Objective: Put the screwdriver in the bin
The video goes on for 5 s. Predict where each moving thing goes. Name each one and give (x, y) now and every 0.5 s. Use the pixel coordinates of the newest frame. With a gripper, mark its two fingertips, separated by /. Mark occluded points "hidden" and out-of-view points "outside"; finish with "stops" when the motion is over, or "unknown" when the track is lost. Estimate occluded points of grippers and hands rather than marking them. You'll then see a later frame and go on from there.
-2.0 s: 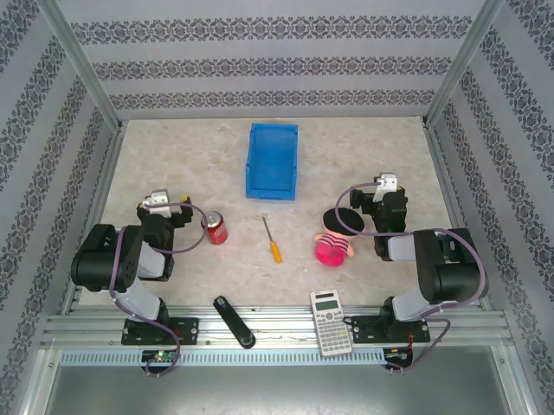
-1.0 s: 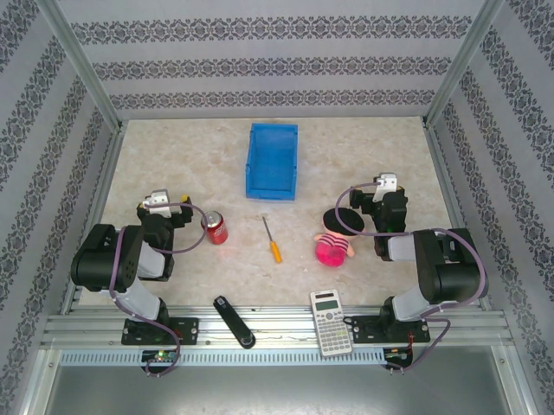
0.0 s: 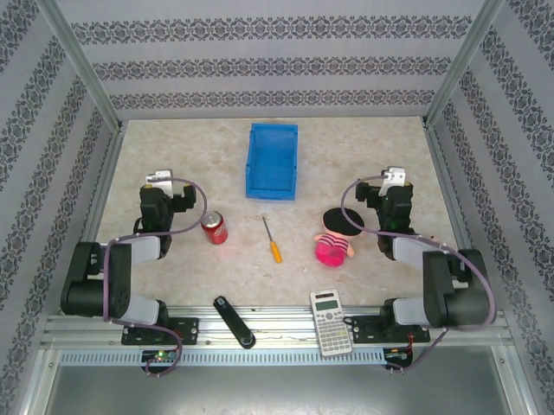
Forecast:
orange-handled screwdriver: (273, 242) (273, 242) (273, 242) (273, 242) hidden hidden hidden hidden hidden hidden (270, 166)
right gripper: (361, 182)/(409, 183) (375, 170)/(418, 184) (331, 209)/(370, 211) (280, 245)/(311, 238) (262, 256)/(291, 248) (263, 256)/(289, 248) (266, 254)/(285, 248) (270, 252)/(281, 249) (273, 230)/(282, 228) (278, 194)/(286, 193) (269, 178)/(277, 177)

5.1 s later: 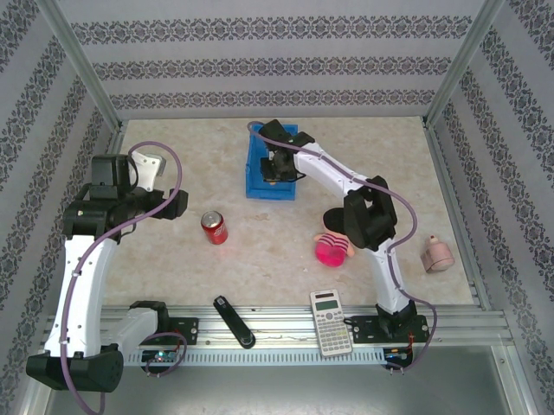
left gripper: (141, 183)/(183, 193) (141, 184)/(183, 194) (142, 185)/(183, 195) (143, 185)/(184, 196) (142, 187)/(183, 195) (141, 190)/(181, 193) (141, 194)/(183, 194) (141, 199)/(185, 196) (142, 203)/(188, 198) (146, 203)/(192, 199) (148, 195)/(194, 192)
right gripper: (267, 176)/(276, 175) (261, 176)/(270, 175) (258, 176)/(271, 175) (256, 176)/(274, 175) (270, 177)/(297, 175) (291, 178)/(328, 175) (312, 182)/(354, 181) (335, 188)/(380, 189) (357, 193)/(405, 197) (359, 194)/(407, 199) (357, 191)/(406, 193)

